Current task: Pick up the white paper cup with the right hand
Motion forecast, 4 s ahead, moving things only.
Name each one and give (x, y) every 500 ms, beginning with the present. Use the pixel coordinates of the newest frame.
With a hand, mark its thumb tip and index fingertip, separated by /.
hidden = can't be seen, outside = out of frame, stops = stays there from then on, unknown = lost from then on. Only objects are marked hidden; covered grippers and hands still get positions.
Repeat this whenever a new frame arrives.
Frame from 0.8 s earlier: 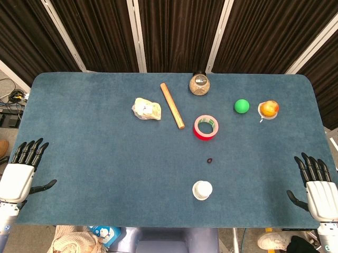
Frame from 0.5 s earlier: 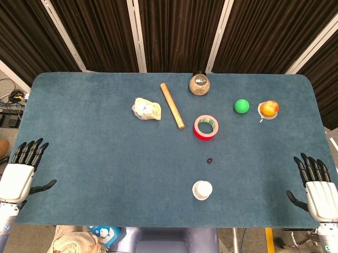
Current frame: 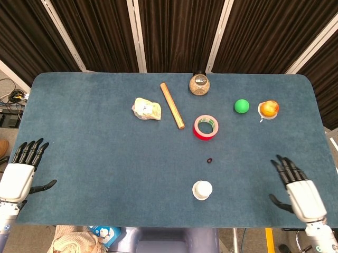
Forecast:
white paper cup: (202, 190) (202, 190) (202, 190) (202, 190) (202, 191) (202, 189) (208, 173) (213, 163) (214, 161)
right hand: (270, 195)/(271, 160) (238, 206)/(226, 174) (222, 210)/(205, 180) (215, 206)/(199, 178) (209, 202)/(198, 180) (206, 196)/(198, 181) (212, 181)/(205, 166) (217, 171)/(211, 156) (220, 168)/(212, 148)

